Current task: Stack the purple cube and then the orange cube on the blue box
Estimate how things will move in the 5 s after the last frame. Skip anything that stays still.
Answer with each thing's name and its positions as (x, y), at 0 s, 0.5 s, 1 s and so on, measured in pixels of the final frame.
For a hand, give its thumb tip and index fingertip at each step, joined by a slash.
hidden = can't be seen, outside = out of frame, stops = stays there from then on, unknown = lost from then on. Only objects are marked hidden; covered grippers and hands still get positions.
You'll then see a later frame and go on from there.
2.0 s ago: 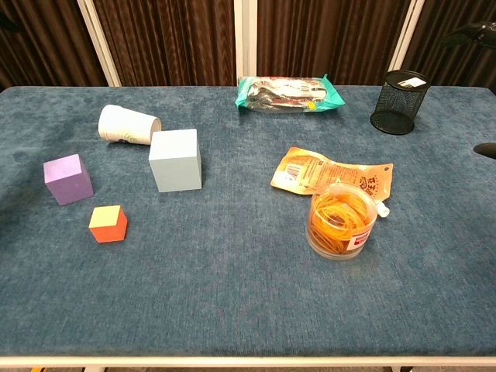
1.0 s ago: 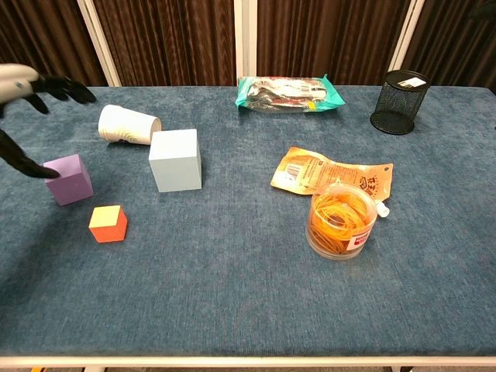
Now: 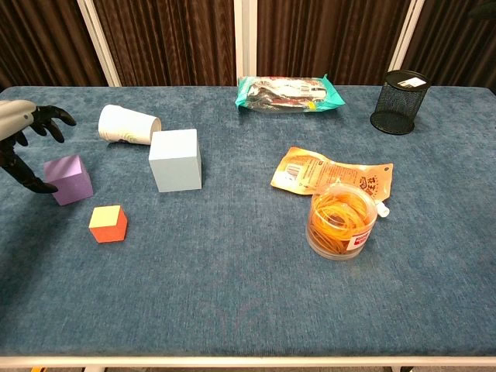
purple cube: (68, 180) (69, 178) (73, 172) (68, 115) (129, 115) (158, 122) (167, 128) (169, 127) (172, 127) stops
left robot hand: (57, 190)/(75, 124) (67, 193)/(83, 136) (77, 180)/(84, 132) (71, 123)/(87, 74) (129, 124)/(157, 75) (158, 130)/(187, 83) (168, 137)/(195, 92) (171, 136)/(195, 91) (175, 135)/(198, 91) (174, 141)/(198, 98) (156, 133)/(191, 70)
right robot hand: (494, 126)/(469, 15) (494, 127)/(469, 18) (494, 129)/(467, 21) (491, 135)/(462, 29) (489, 133)/(459, 28) (491, 131)/(462, 26) (490, 131)/(463, 26) (489, 131)/(460, 27) stops

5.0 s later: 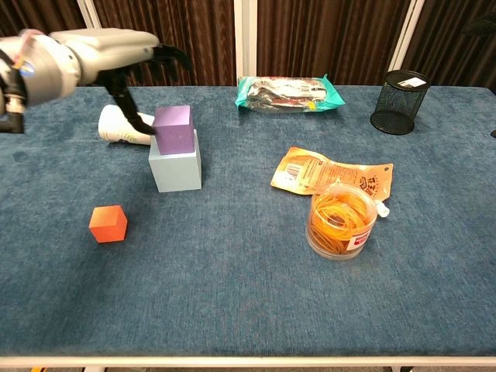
orange cube: (109, 224) (109, 224) (109, 224) (109, 224) (109, 224) (109, 224) (87, 202) (22, 86) (90, 60) (141, 80) (163, 93)
left robot hand: (156, 133)/(191, 70) (68, 169)/(100, 111) (67, 207)/(96, 146) (100, 230)/(126, 166) (107, 241)/(131, 178) (116, 239)/(135, 184) (98, 210)/(112, 161) (36, 96)/(53, 44) (104, 66)/(117, 23) (154, 86)/(170, 47) (175, 100)/(193, 61)
right robot hand: (491, 134)/(461, 31) (487, 141)/(456, 40) (484, 145)/(452, 46) (485, 146)/(453, 48) (486, 145)/(454, 47) (487, 144)/(455, 47) (487, 144)/(455, 47) (488, 142)/(458, 43) (490, 133)/(459, 30) stops

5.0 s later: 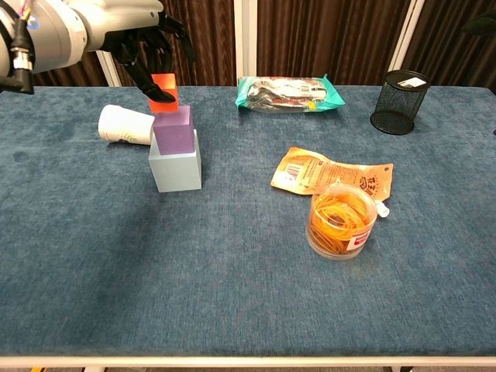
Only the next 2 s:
orange cube: (163, 93) (171, 98) (174, 107) stops
left robot hand: (175, 100)/(193, 61) (182, 104)/(200, 67) (186, 113)/(202, 77) (169, 106)/(198, 45) (8, 84)/(33, 14)

